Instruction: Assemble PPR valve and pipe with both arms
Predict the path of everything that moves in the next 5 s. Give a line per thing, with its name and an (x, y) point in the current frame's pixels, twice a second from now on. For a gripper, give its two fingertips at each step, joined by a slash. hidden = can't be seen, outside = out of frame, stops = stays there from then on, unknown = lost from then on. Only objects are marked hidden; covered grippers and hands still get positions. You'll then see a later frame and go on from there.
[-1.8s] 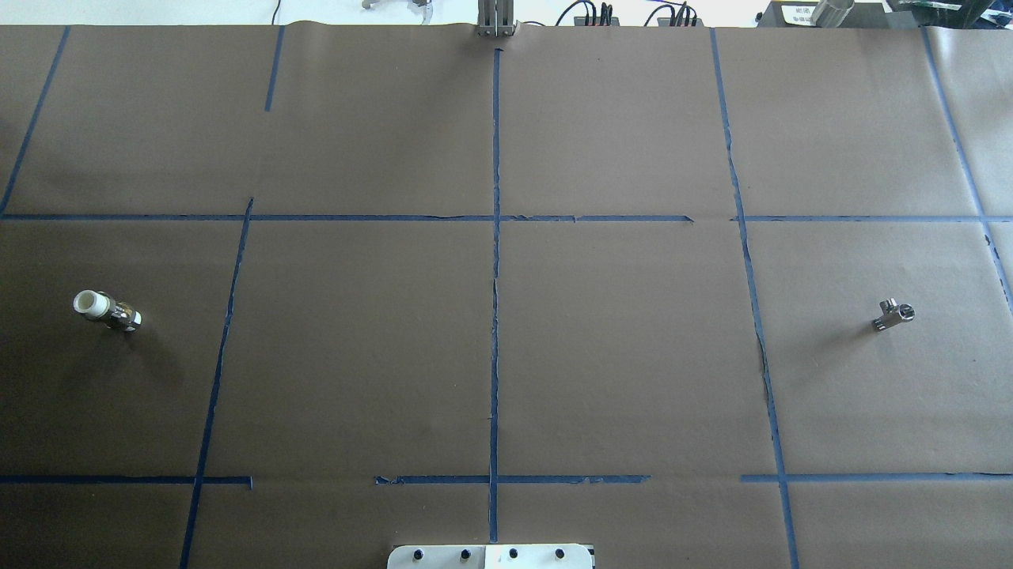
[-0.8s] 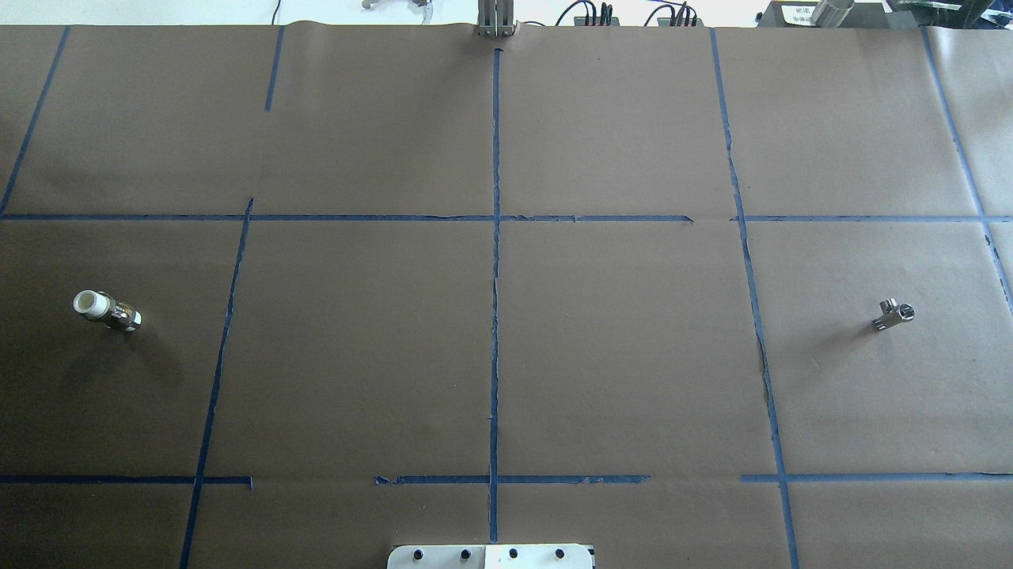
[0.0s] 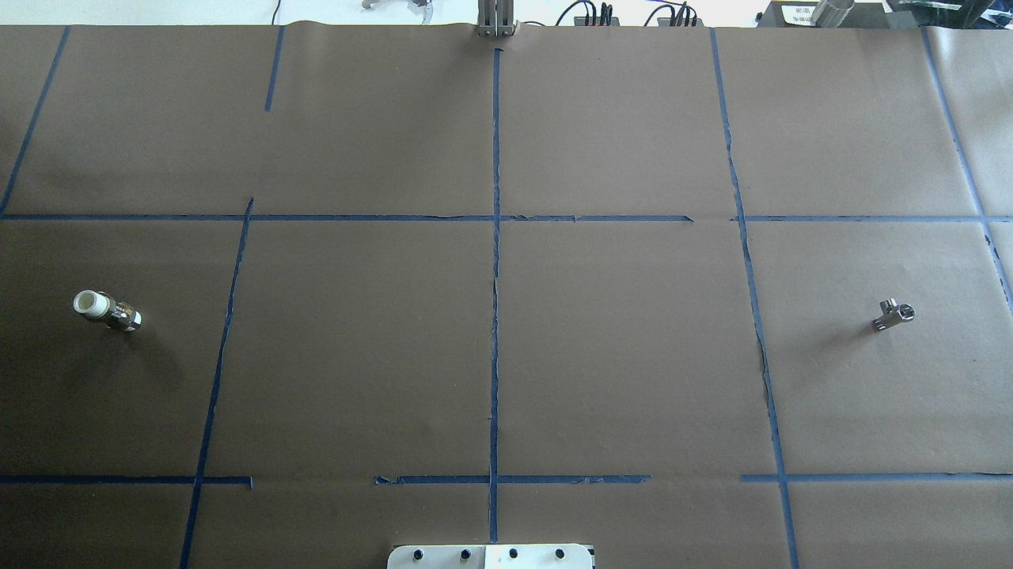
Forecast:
white and brass PPR valve: (108, 311) (108, 311) (108, 311) (108, 311) (108, 311) (112, 310) (152, 285) (269, 298) (410, 313) (476, 321) (500, 327)
robot's left gripper: outside outside/(3, 290) (19, 290)/(78, 293) (54, 303)/(113, 309) (66, 310)/(112, 315) (83, 312)/(105, 314) (112, 291)/(134, 293) (228, 286)/(251, 287) (401, 318)/(425, 319) (472, 325)/(496, 325) (484, 330)/(508, 331)

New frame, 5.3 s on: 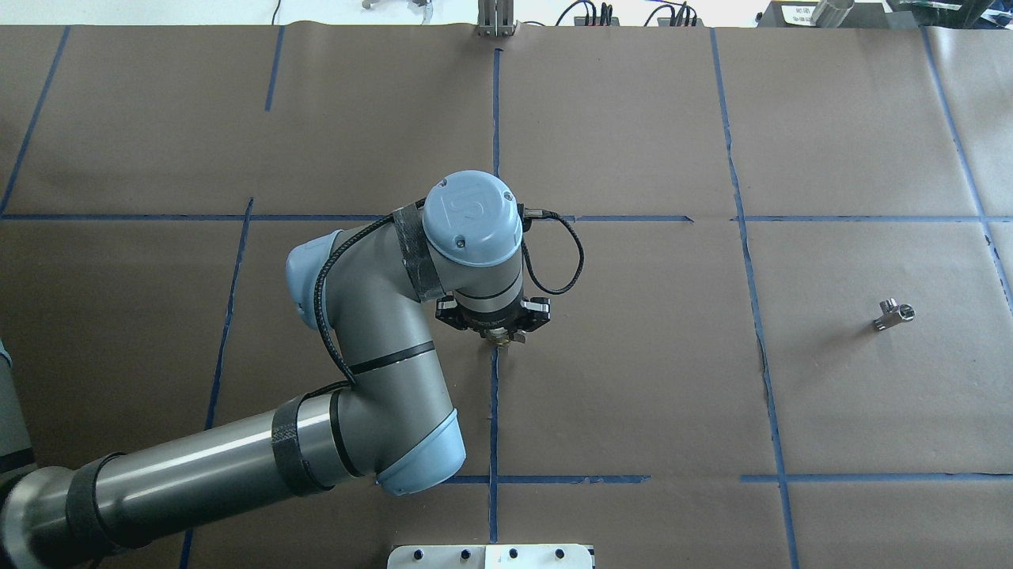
small metal pipe fitting: (894, 316) (894, 316) (894, 316) (894, 316) (894, 316) (894, 316) (894, 316) (885, 311) (792, 286) (633, 277) (505, 303)
robot's left gripper: (488, 331)/(511, 332) (486, 330)/(515, 331) (481, 326)/(532, 327) (473, 314)/(535, 311) (452, 314)/(514, 310) (450, 313)/(513, 309) (445, 314)/(508, 310) (435, 318)/(498, 313) (404, 320)/(467, 315) (348, 335)/(410, 330) (314, 346)/(376, 341)
robot's right gripper: outside outside outside outside (901, 302)/(954, 303) (873, 317)/(926, 315) (874, 322)/(906, 320) (859, 309)/(875, 309) (738, 275)/(755, 278) (571, 285)/(589, 292) (490, 299)/(510, 307)

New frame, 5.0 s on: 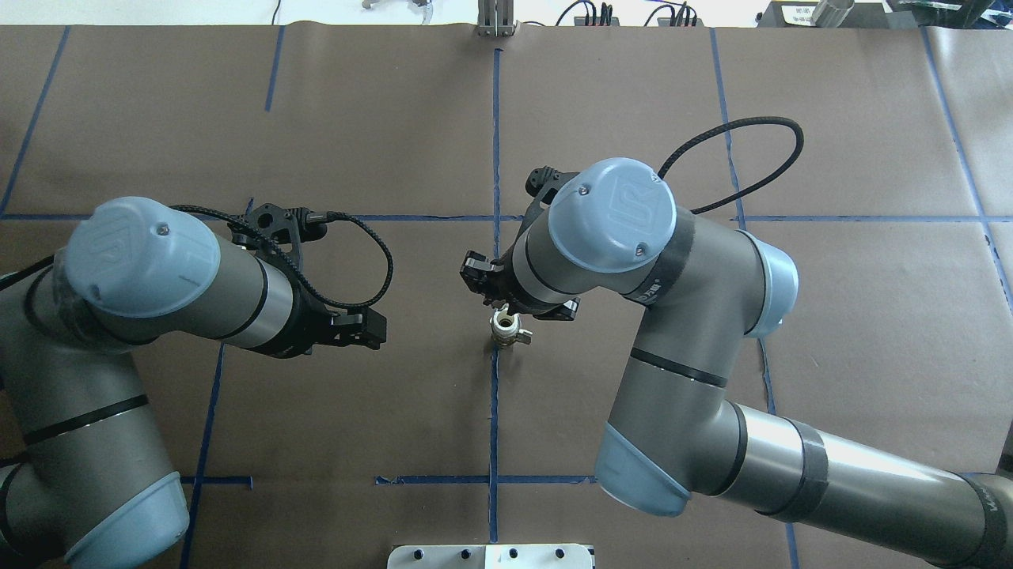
robot's left gripper: (314, 346)/(376, 341) (311, 349)/(373, 344) (312, 350)/(374, 345) (312, 349)/(374, 345) (311, 350)/(374, 345) (312, 349)/(374, 345) (310, 348)/(372, 343) (255, 343)/(318, 343) (130, 327)/(201, 338) outside/(41, 330) outside
robot's right gripper: (490, 299)/(510, 307) (486, 307)/(505, 314) (492, 310)/(512, 318) (495, 313)/(514, 320) (493, 318)/(512, 325) (484, 315)/(522, 330) (488, 301)/(548, 324) (634, 273)/(700, 294) (871, 259)/(941, 259) outside outside

